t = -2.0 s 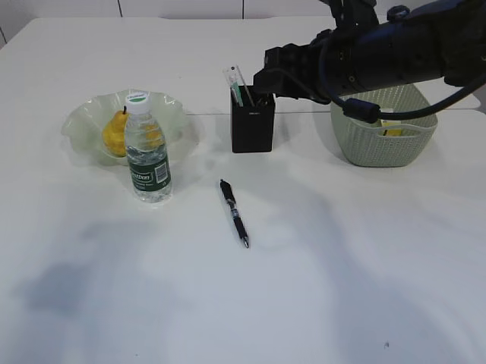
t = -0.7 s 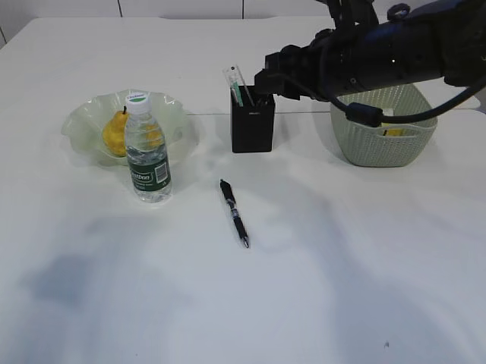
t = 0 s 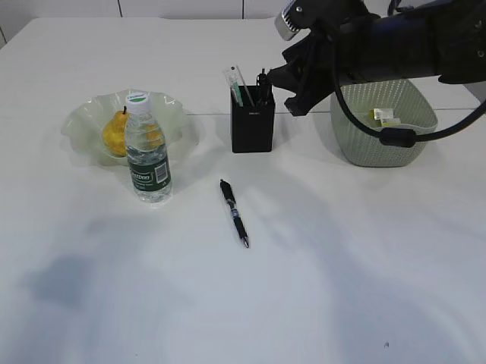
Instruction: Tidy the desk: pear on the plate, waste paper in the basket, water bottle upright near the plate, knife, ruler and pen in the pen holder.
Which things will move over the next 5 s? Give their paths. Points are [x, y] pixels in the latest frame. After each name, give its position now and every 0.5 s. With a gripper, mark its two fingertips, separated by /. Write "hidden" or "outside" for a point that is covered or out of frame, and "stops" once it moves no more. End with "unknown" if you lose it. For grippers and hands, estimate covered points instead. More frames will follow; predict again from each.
robot's right gripper: [274, 76]/[287, 58] [275, 78]/[290, 61] [275, 77]/[290, 61] [272, 75]/[287, 59] [273, 68]/[289, 53] [276, 61]/[294, 48] [277, 65]/[293, 50] [272, 67]/[288, 52] [270, 61]/[288, 48] [298, 79]/[316, 67] [301, 127]/[319, 119]

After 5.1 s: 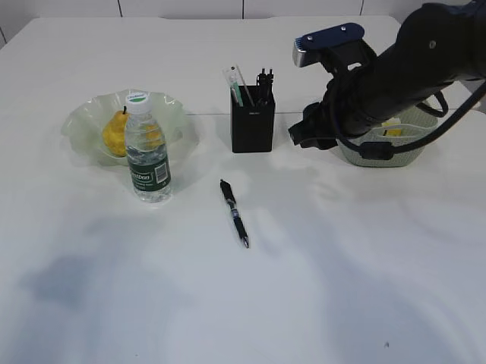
black pen: [235, 213] [235, 213] [235, 213] [235, 213] [235, 213] [235, 213] [235, 213] [235, 213] [237, 210] [257, 186] [278, 162]
robot's right gripper: [302, 141]/[320, 133] [275, 160]/[294, 157] [231, 163]/[251, 160] [228, 190]/[249, 189] [222, 193]/[242, 192] [221, 199]/[241, 198] [222, 210]/[242, 207] [225, 210]/[244, 207] [225, 213]/[234, 212] [231, 219]/[236, 218] [244, 167]/[249, 166]

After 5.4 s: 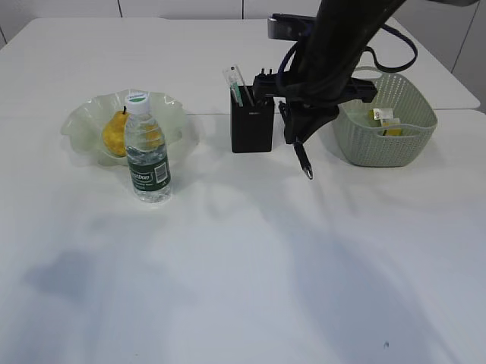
black pen: [295, 141] [321, 167] [297, 107] [272, 63] [264, 54] [265, 47] [265, 64] [261, 78] [245, 111] stops
robot's right gripper: [290, 139]/[296, 139] [316, 165]/[321, 164] [289, 93]/[295, 93] [267, 61]/[272, 61] [259, 58]/[264, 57] [266, 47]/[270, 46] [262, 66]/[267, 65] [260, 72]/[268, 71] [257, 83]/[273, 81] [262, 92]/[279, 90] [272, 99]/[289, 97]

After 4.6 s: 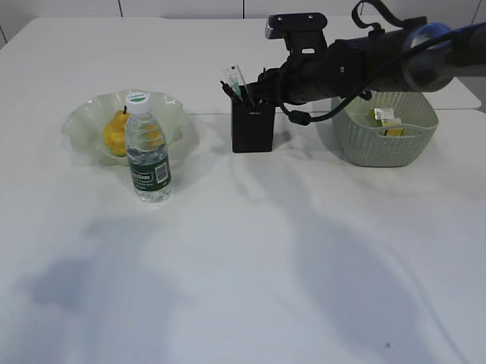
robot's right gripper: [264, 93]/[281, 90] [274, 113]/[291, 111] [287, 132]/[305, 131] [385, 112]/[404, 116] [410, 86]/[432, 90] [469, 93]/outside outside outside outside stops

